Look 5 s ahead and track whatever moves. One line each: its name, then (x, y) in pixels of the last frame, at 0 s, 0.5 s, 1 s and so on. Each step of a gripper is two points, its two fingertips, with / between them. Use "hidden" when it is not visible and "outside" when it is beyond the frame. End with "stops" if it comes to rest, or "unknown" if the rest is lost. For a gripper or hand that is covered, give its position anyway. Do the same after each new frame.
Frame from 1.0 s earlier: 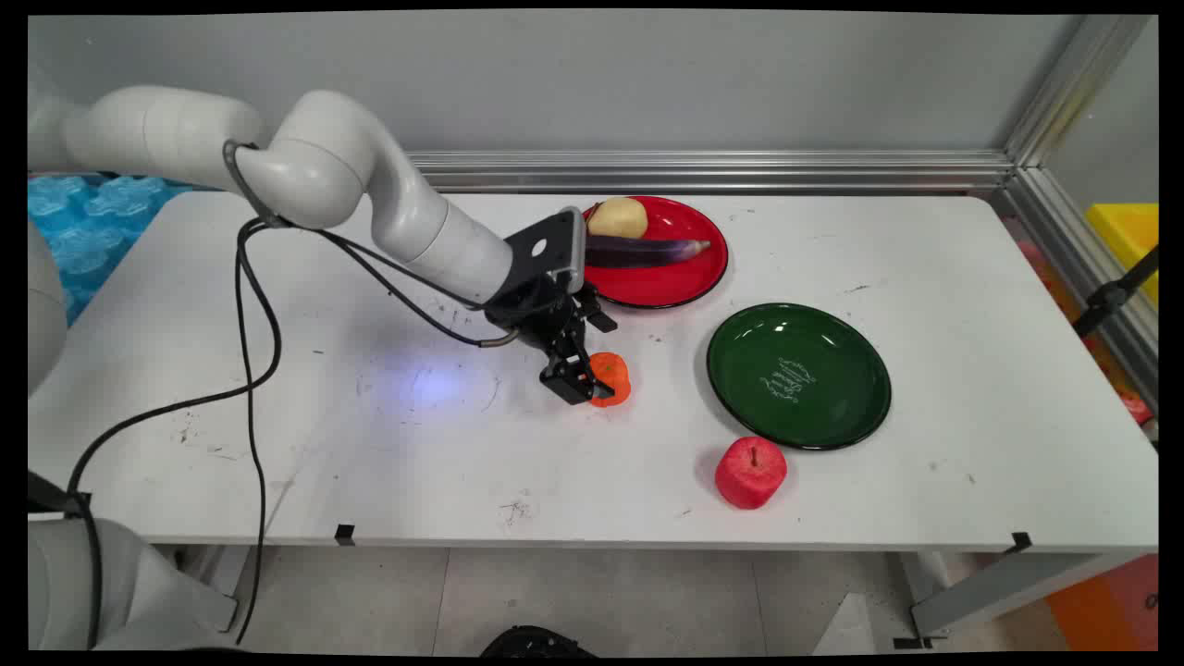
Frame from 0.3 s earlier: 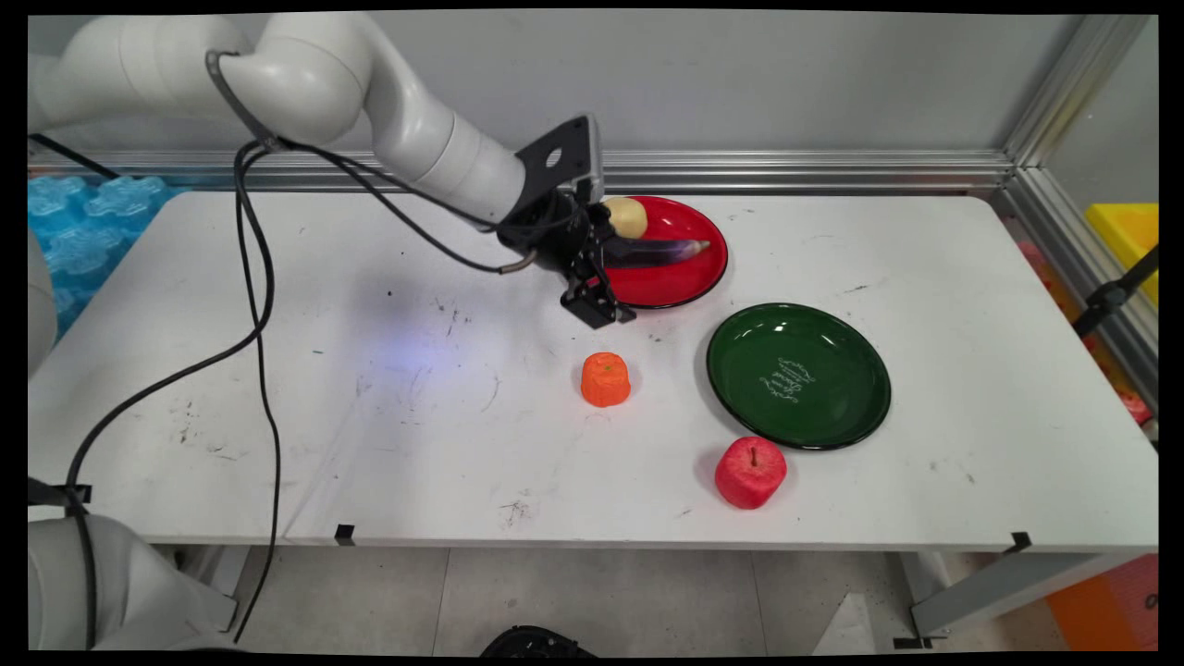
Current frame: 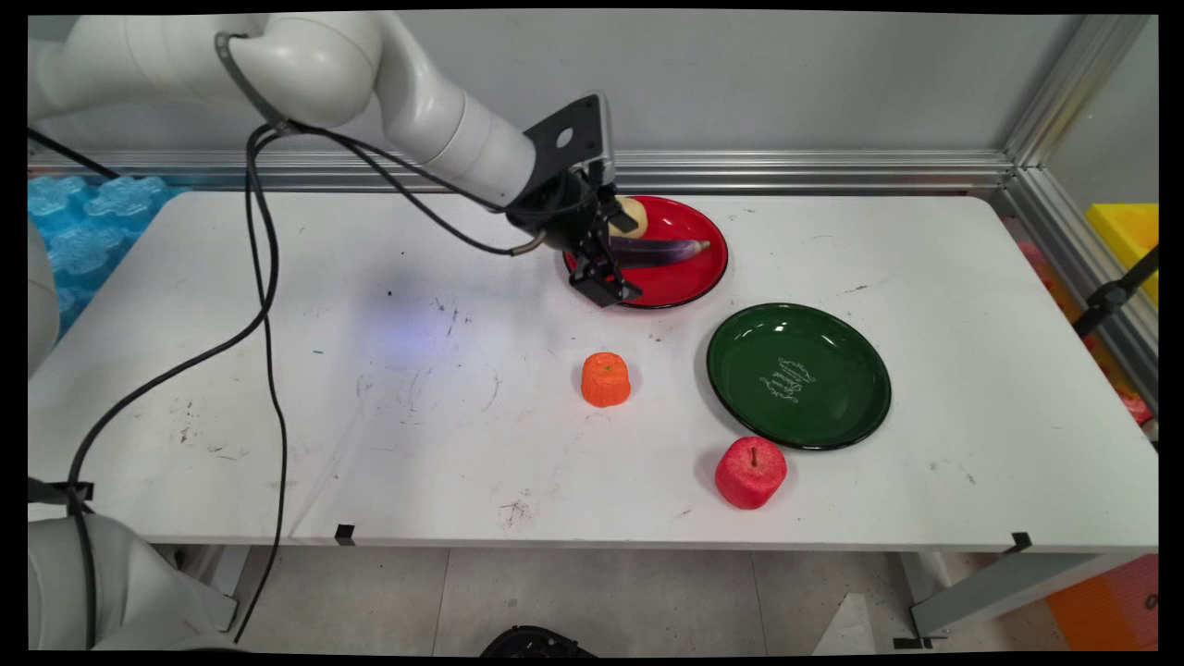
black robot gripper: (636, 294)/(635, 226) (643, 273)/(644, 205) (650, 257)/(651, 189) (653, 251)/(660, 185) (652, 254)/(662, 189) (648, 257)/(658, 196) (647, 262)/(654, 205) (651, 269)/(653, 218) (655, 266)/(655, 242) (661, 264)/(661, 240) (666, 261)/(666, 237)

